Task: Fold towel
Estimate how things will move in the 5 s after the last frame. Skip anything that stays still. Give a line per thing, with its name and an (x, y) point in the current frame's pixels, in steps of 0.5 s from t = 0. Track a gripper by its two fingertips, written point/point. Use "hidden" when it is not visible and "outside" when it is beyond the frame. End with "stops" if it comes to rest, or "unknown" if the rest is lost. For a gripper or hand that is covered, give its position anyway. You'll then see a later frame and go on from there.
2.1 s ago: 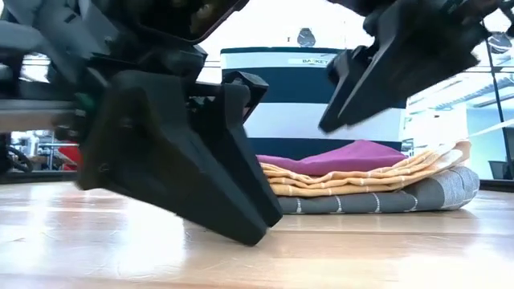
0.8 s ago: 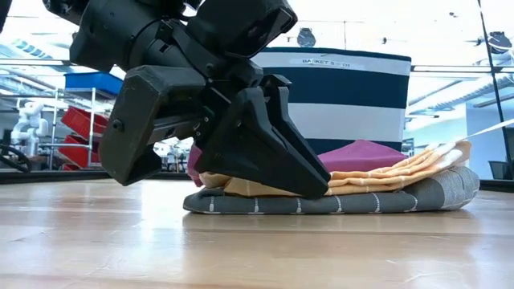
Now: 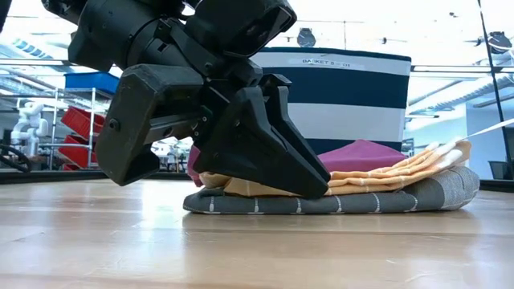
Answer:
robot's left gripper: (328, 179)/(323, 190) (328, 179)/(323, 190) (328, 179)/(323, 190) (337, 169)/(333, 179) (359, 141)/(359, 139) (303, 151)/(303, 164) (287, 145)/(290, 157) (279, 156)/(281, 168) (279, 146)/(282, 158) (274, 157)/(277, 168) (270, 164)/(272, 175)
robot's right gripper: outside outside outside outside outside (480, 109)/(436, 107) (387, 152)/(370, 141) (377, 182)/(366, 172) (365, 163)/(355, 154) (356, 177)/(347, 169) (353, 174)/(353, 174)

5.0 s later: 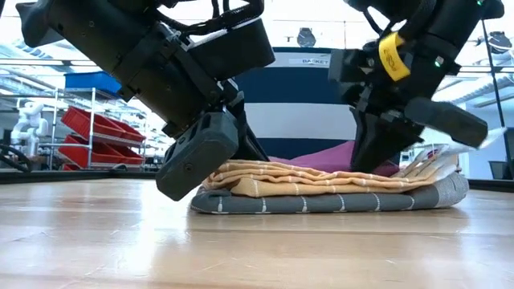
purple towel: (301, 164) (307, 157) (318, 155) (329, 152) (328, 161) (330, 170) (322, 173) (315, 169) (319, 150) (326, 121) (328, 67)
orange checked towel: (329, 179) (329, 179) (329, 180) (329, 180) (326, 184) (325, 189) (316, 190) (311, 185) (320, 167) (334, 143) hidden
gray checked towel: (330, 198) (330, 198) (330, 198) (330, 198) (326, 200) (324, 203) (311, 203) (307, 197) (321, 182) (340, 162) (357, 125)
robot's left gripper: (270, 164)/(272, 175) (267, 156)/(270, 166) (292, 122)/(292, 123) (283, 141)/(283, 141) (283, 186)/(280, 197) (285, 171)/(282, 195) (283, 204)/(279, 235) (284, 203)/(282, 233) (288, 175)/(295, 201) (281, 175)/(283, 188) (273, 133)/(273, 137)
robot's right gripper: (353, 174)/(353, 174) (353, 144)/(353, 144) (380, 148)/(380, 148) (425, 146)/(425, 146) (464, 153)/(432, 148) (470, 204)/(405, 179) (413, 211)/(375, 184) (372, 198)/(369, 196) (366, 136)/(365, 136) (388, 122)/(387, 123) (412, 113)/(410, 114)

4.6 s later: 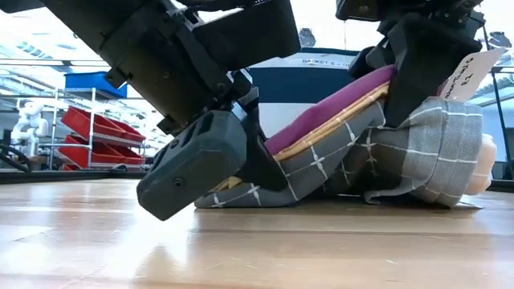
purple towel: (328, 115) (329, 55) (329, 8) hidden hidden hidden (294, 19) (294, 29) hidden hidden hidden
orange checked towel: (337, 138) hidden hidden (361, 2) (332, 12) (306, 20) (297, 25) (294, 35) hidden hidden hidden
gray checked towel: (344, 158) (360, 116) (368, 74) (342, 28) (317, 13) (304, 24) (296, 36) (294, 47) hidden hidden hidden
robot's left gripper: (279, 179)/(280, 183) (275, 111)/(275, 114) outside outside outside outside (267, 19)/(266, 21) (265, 42)/(265, 44) (269, 56)/(269, 57) (276, 82)/(276, 82) (274, 86)/(271, 92)
robot's right gripper: (388, 121)/(387, 122) (421, 99)/(418, 100) outside outside outside outside (324, 26)/(323, 25) (323, 47)/(322, 47) (327, 61)/(327, 61) (336, 78)/(335, 79) (342, 95)/(338, 95)

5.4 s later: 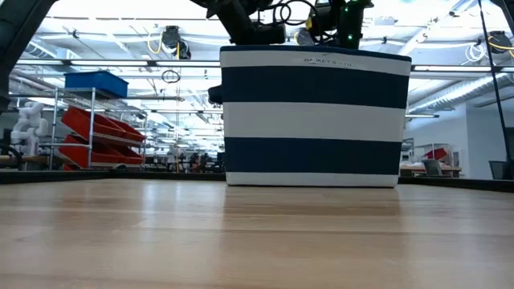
robot's left gripper: (274, 81)/(271, 89) (287, 61)/(285, 70) outside outside outside outside outside outside (167, 23)/(151, 13) (168, 49)/(154, 40) (158, 71)/(148, 64)
robot's right gripper: (343, 95)/(340, 95) (331, 72)/(329, 73) outside outside outside outside outside outside outside outside/(402, 0) (427, 0)/(410, 7)

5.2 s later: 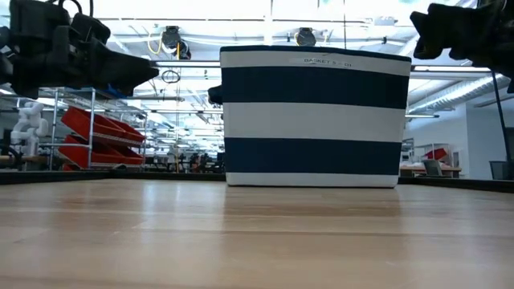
robot's left gripper: (159, 73)/(149, 66) (158, 66)/(149, 57) (151, 71)/(147, 64) (144, 76)/(137, 69) (143, 78)/(135, 71) (144, 80)/(138, 74) stops
robot's right gripper: (425, 10)/(410, 15) (423, 14)/(410, 20) (420, 20)/(408, 25) (435, 23)/(416, 30) (441, 29)/(420, 35) (438, 52)/(417, 60) (432, 52)/(412, 60) (427, 59)/(409, 68) (418, 62)/(403, 73) stops

